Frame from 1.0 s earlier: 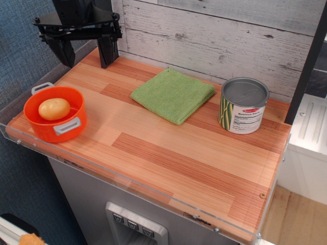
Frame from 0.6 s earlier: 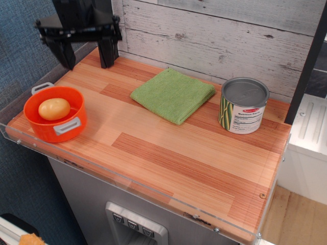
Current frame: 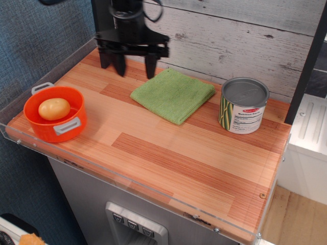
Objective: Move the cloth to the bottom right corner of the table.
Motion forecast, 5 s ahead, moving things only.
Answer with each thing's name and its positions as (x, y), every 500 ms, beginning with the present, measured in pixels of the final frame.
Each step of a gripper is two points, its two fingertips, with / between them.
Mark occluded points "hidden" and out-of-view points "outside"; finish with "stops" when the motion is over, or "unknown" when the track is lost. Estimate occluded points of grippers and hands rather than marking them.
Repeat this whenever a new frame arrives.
folded green cloth: (173, 95) (173, 95) (173, 95) (170, 104) (166, 113) (173, 136) (179, 158) (200, 170) (212, 171) (202, 174) (201, 174)
black robot gripper: (122, 76)/(150, 79) (151, 86)/(160, 87) (156, 95)/(161, 96) (152, 108)/(158, 108) (149, 121)/(154, 121) (153, 143)/(159, 143) (157, 165)/(164, 165) (177, 177)/(184, 178) (189, 179)/(195, 180) (176, 165)/(189, 164) (166, 135)/(206, 131)

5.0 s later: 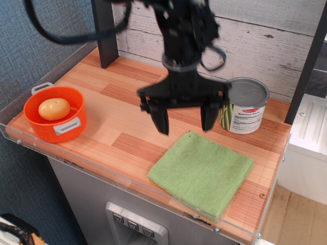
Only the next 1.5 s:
black robot gripper: (166, 135)/(206, 131) (129, 94)/(173, 92) (95, 59)/(134, 57) (82, 38)/(119, 34)

